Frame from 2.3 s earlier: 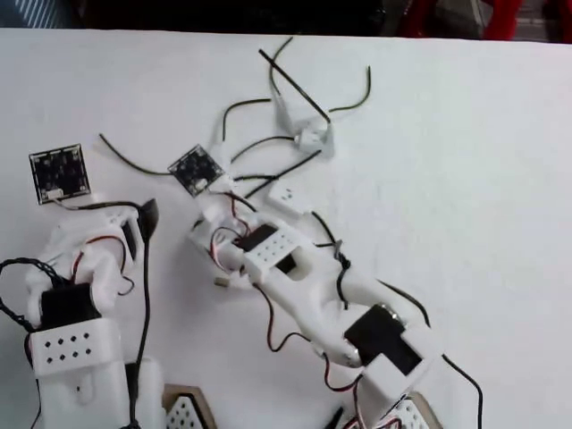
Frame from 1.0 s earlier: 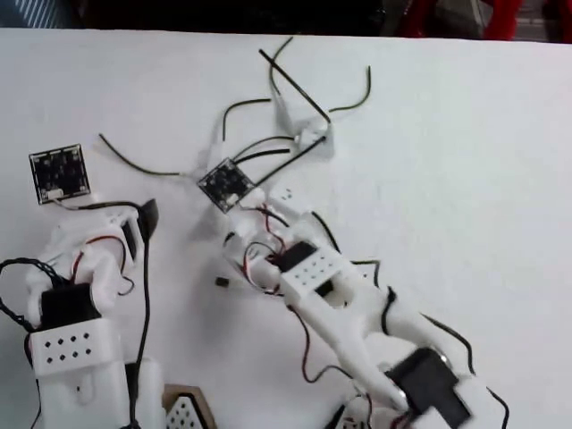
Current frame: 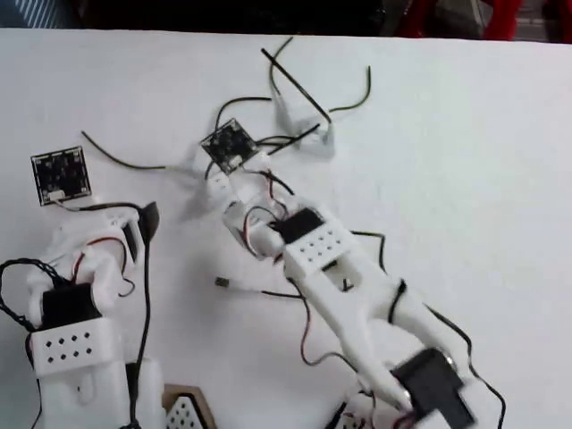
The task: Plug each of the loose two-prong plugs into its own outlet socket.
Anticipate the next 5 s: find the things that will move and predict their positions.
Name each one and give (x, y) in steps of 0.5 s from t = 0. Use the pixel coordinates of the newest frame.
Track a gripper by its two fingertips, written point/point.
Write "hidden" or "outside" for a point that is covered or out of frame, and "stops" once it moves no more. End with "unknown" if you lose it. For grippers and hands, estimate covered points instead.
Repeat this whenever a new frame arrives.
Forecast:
white two-prong plug with black cord: (243, 285) (243, 285) (243, 285) (243, 285) (243, 285) (243, 286) (244, 290) (262, 286) (352, 253) (442, 220) hidden
right gripper: (229, 200)/(245, 188) (238, 258)/(254, 246) (281, 271)/(298, 261) (341, 274)/(361, 270) (350, 279)/(366, 276) (356, 278)/(368, 276) (357, 266)/(366, 264) (373, 246)/(380, 244) (449, 190)/(456, 189) (525, 133)/(533, 134) (416, 144)/(430, 145)

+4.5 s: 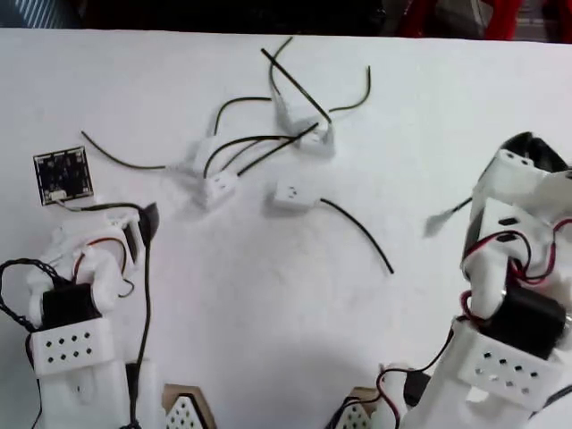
white two-prong plug with black cord: (442, 220) hidden (408, 245) (408, 245) (408, 245) (408, 245) (408, 245) (408, 245) hidden (415, 256) (410, 262)
left gripper: (155, 202)/(97, 209) (155, 202)/(97, 209) (155, 202)/(97, 209) (156, 202)/(101, 211) (155, 201)/(107, 212) (153, 200)/(113, 212) stops
right gripper: (525, 133)/(533, 134) (416, 144)/(430, 145) (402, 197)/(426, 201) (387, 214)/(422, 225) (390, 214)/(424, 229) (399, 213)/(429, 231) (403, 218)/(431, 236) (399, 231)/(425, 244) (409, 228)/(425, 238) (412, 228)/(425, 231) (423, 232)/(438, 227)

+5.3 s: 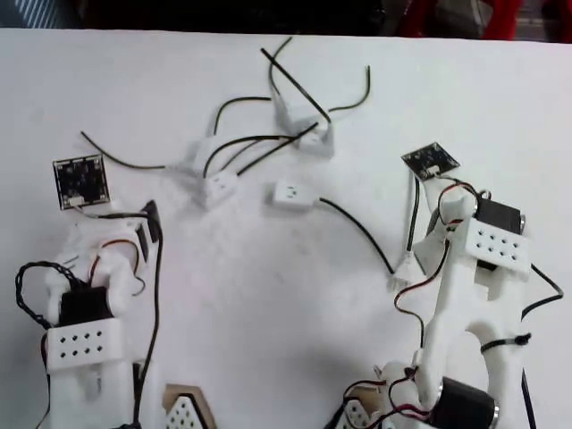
white two-prong plug with black cord: (408, 265) (404, 267) (402, 267) (402, 267) (402, 267) (400, 267) (399, 267) (399, 267) (398, 269) (402, 257) (395, 236)
right gripper: (429, 234)/(447, 225) (414, 252)/(434, 243) (385, 252)/(415, 250) (394, 247)/(420, 250) (396, 258)/(420, 262) (390, 265)/(415, 269) (386, 270)/(410, 275) (389, 273)/(408, 277) (389, 277)/(406, 280) (394, 266)/(410, 269) (387, 244)/(403, 245)

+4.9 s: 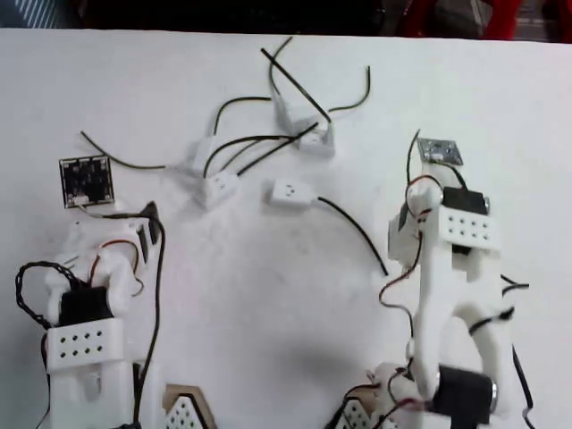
white two-prong plug with black cord: (411, 234) (332, 242) (276, 260) (286, 282) (327, 252) (368, 220) (390, 208) stops
white outlet socket with black cord: (293, 195) (293, 195) (293, 195) (293, 195) (293, 195) (293, 195) (293, 195) (293, 195) (294, 196) (286, 213) (283, 223)
left gripper: (153, 201)/(120, 214) (171, 202)/(141, 213) (216, 208)/(188, 216) (270, 255)/(243, 247) (270, 241)/(232, 234) (274, 232)/(240, 212) (293, 239)/(281, 197) (297, 221)/(286, 188) (298, 220)/(288, 186) (290, 238)/(284, 201) (298, 276)/(285, 214)
right gripper: (403, 243)/(418, 246) (322, 246)/(341, 242) (266, 261)/(283, 253) (261, 269)/(279, 259) (304, 232)/(318, 227) (353, 197)/(364, 197) (379, 188)/(391, 190) stops

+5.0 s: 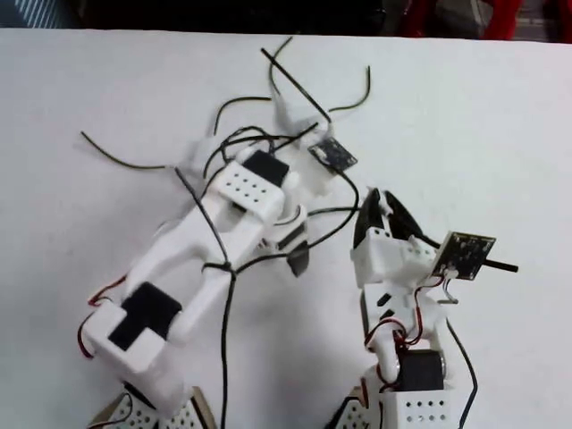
white two-prong plug with black cord: (385, 208) (385, 208) (385, 208) (385, 208) (385, 208) (385, 208) (385, 208) (385, 208) (384, 207) (380, 203) (342, 213)
white outlet socket with black cord: (283, 223) (279, 222) (273, 213) (265, 197) (264, 194) (266, 193) (288, 221) (298, 229) (297, 226) (288, 223) (282, 224)
left gripper: (298, 276)/(285, 214) (289, 260)/(278, 212) (278, 238)/(268, 199) (265, 211)/(251, 181) (275, 211)/(260, 177) (269, 213)/(262, 180) (281, 239)/(278, 208) (290, 249)/(288, 216) (300, 247)/(292, 211) (298, 237)/(290, 198) (278, 220)/(261, 187)

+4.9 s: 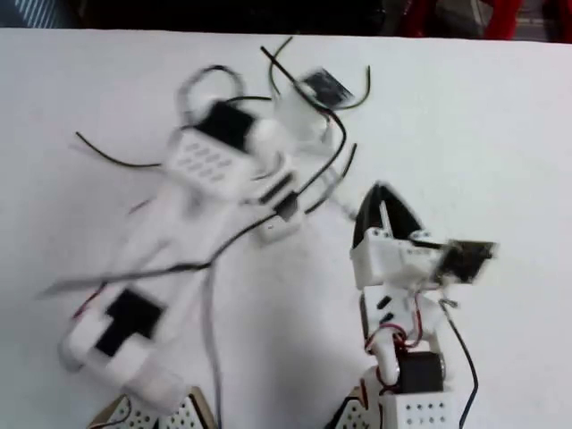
white two-prong plug with black cord: (347, 206) (323, 245) (313, 262) (310, 255) (307, 247) (305, 241) (304, 235) (312, 230) (325, 229) (350, 240) (346, 243)
left gripper: (288, 221)/(273, 183) (239, 216)/(215, 204) (207, 210)/(176, 213) (198, 207)/(164, 213) (199, 208)/(164, 214) (199, 208)/(165, 214) (199, 208)/(165, 214) (199, 208)/(165, 214) (199, 208)/(165, 214) (198, 211)/(164, 218) (191, 225)/(158, 233)
right gripper: (377, 182)/(383, 183) (349, 197)/(356, 197) (343, 195)/(350, 195) (339, 161)/(348, 161) (324, 160)/(339, 159) (310, 189)/(331, 187) (295, 219)/(324, 214) (301, 230)/(329, 225) (313, 244)/(339, 239) (342, 261)/(363, 257) (338, 264)/(359, 259)

